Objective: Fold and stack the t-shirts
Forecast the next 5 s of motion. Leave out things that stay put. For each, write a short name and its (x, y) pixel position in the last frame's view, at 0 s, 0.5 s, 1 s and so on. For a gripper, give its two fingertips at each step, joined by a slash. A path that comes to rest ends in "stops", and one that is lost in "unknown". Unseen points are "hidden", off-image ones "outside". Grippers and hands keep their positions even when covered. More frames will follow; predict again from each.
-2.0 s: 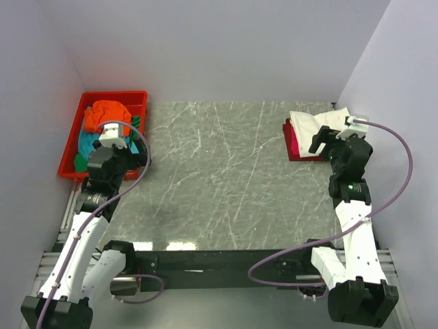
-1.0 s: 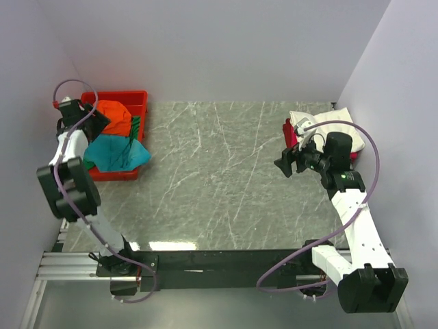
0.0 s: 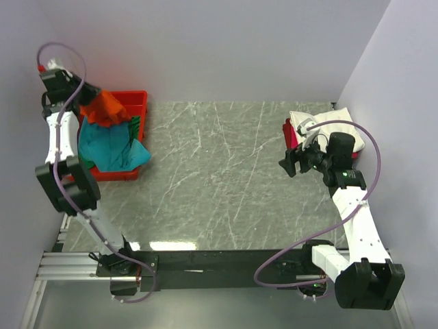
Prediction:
orange t-shirt: (104, 108) (180, 110) (239, 160) (232, 191) (231, 194) (231, 194) (231, 194) (232, 192) (234, 188) (241, 181) (248, 175)
robot's left gripper: (101, 89)/(101, 89) (171, 70)/(171, 70) (205, 128)/(208, 128) (177, 145)/(194, 145) (190, 209)/(201, 210) (193, 206)/(205, 208) (199, 202)/(206, 203) (201, 202)/(201, 202) (200, 168)/(200, 168) (172, 126)/(172, 126) (141, 115)/(141, 115)
robot's right gripper: (280, 162)/(295, 150) (288, 160)/(305, 150) (295, 158)/(313, 149) (257, 198)/(260, 181) (239, 236)/(235, 221) (232, 234)/(230, 219) (231, 234)/(229, 226) (236, 221)/(236, 221) (257, 172)/(257, 172) (306, 127)/(306, 127) (356, 109)/(356, 109)

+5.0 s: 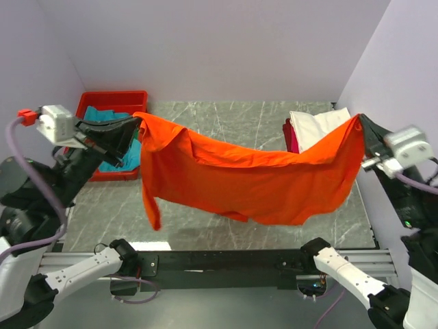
orange t-shirt: (248, 175) (233, 137) (212, 139) (209, 180) (209, 181) (209, 181) (211, 183) (220, 192) stops
robot's left gripper: (141, 115)/(141, 115) (159, 54)/(159, 54) (141, 134)/(141, 134) (180, 203)/(189, 216) (218, 201)/(232, 206) (236, 210)/(248, 219) (234, 217)/(235, 217) (212, 249)/(217, 254) (186, 179)/(204, 182) (166, 177)/(185, 178) (163, 176)/(182, 177)
robot's right gripper: (356, 109)/(356, 109) (318, 48)/(318, 48) (315, 125)/(315, 125) (296, 207)/(300, 190) (276, 189)/(282, 178) (284, 178)/(293, 171) (289, 180)/(289, 180) (308, 212)/(312, 203) (267, 142)/(273, 137) (247, 137)/(254, 135) (252, 142)/(252, 142)

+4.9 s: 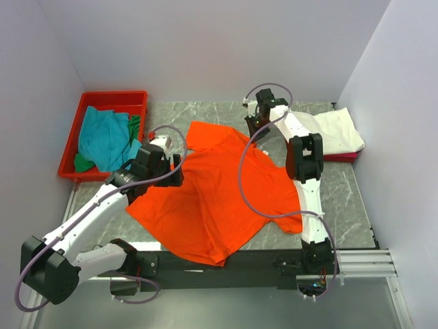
orange t-shirt: (222, 195) (229, 191) (231, 189) (231, 189) (231, 189) (233, 193) (236, 196) (240, 198) stops
robot's left gripper: (164, 176)/(183, 177) (157, 173)/(176, 174) (144, 175)/(157, 172) (140, 186)/(146, 183) (138, 185)/(147, 180) (133, 194)/(141, 187) (138, 187)/(145, 181) (148, 181)/(155, 177) (154, 177)/(161, 175) (160, 173)/(162, 172) (161, 174)/(161, 174)
robot's right gripper: (251, 142)/(251, 142) (271, 140)/(271, 140) (273, 159)/(273, 159) (273, 160)/(273, 160) (274, 158)/(274, 158) (281, 165)/(281, 165) (291, 172)/(291, 172) (305, 175)/(305, 175) (306, 177)/(306, 177) (303, 177)/(307, 175) (277, 136)/(282, 133)

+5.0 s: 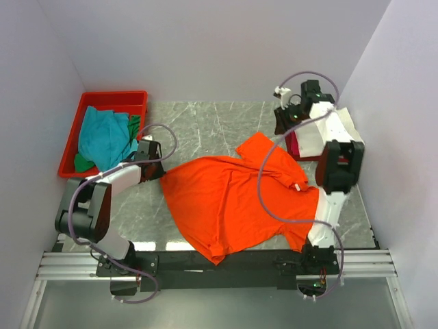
orange t-shirt: (242, 199) (242, 199) (242, 199) (242, 199) (240, 194) (233, 164) (239, 140) (268, 180) (230, 200) (220, 190) (216, 168)
robot's left gripper: (161, 174)/(161, 174) (164, 175)/(164, 175) (165, 174)/(165, 174) (165, 174)/(165, 174) (163, 169)/(163, 169) (151, 126)/(151, 126) (104, 93)/(104, 93) (97, 100)/(97, 100) (144, 146)/(144, 146) (146, 145)/(146, 145) (147, 124)/(147, 124)
robot's right gripper: (275, 134)/(279, 131) (257, 134)/(262, 132) (257, 134)/(263, 132) (257, 134)/(258, 133) (257, 133)/(257, 133) (283, 76)/(283, 76) (365, 67)/(365, 67) outside (283, 89)/(283, 89) (256, 105)/(256, 105) (269, 87)/(269, 87)

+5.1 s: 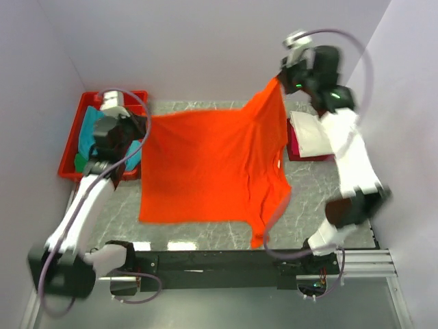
orange t-shirt: (216, 164) (245, 164) (245, 174) (226, 190) (222, 186) (218, 176) (218, 179) (218, 184) (218, 187) (218, 190) (218, 191)
robot's left gripper: (145, 117)/(145, 117) (114, 103)/(114, 103) (137, 119)/(137, 119) (148, 161)/(148, 161) (143, 144)/(143, 144) (143, 133)/(143, 133) (146, 139)/(146, 139) (142, 142)/(142, 142) (142, 147)/(142, 147) (141, 152)/(141, 152) (141, 154)/(141, 154)
robot's right gripper: (277, 76)/(277, 76) (422, 70)/(422, 70) (326, 61)/(326, 61) (259, 108)/(259, 108) (255, 100)/(255, 100) (256, 96)/(256, 96) (263, 105)/(263, 105) (266, 119)/(266, 119) (269, 125)/(269, 125) (270, 133)/(270, 133) (271, 138)/(271, 138)

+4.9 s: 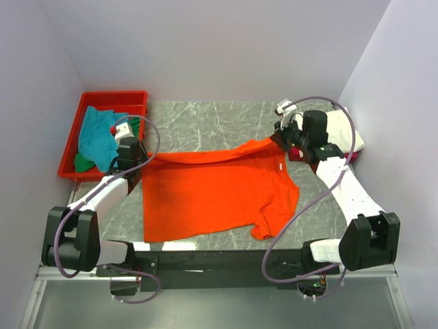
robot's left gripper: (141, 153)/(141, 153) (141, 155)/(141, 155) (136, 163)/(142, 160) (122, 162)/(135, 155) (120, 158)/(134, 150) (120, 154)/(137, 150) (121, 158)/(140, 156) (124, 158)/(143, 157) stops
robot's right gripper: (271, 137)/(271, 137) (272, 142)/(272, 142) (272, 148)/(272, 148) (272, 155)/(272, 155) (270, 166)/(270, 166) (269, 194)/(274, 182) (252, 172)/(257, 164) (252, 173)/(255, 168) (254, 177)/(254, 177) (252, 193)/(252, 193) (246, 193)/(247, 187)

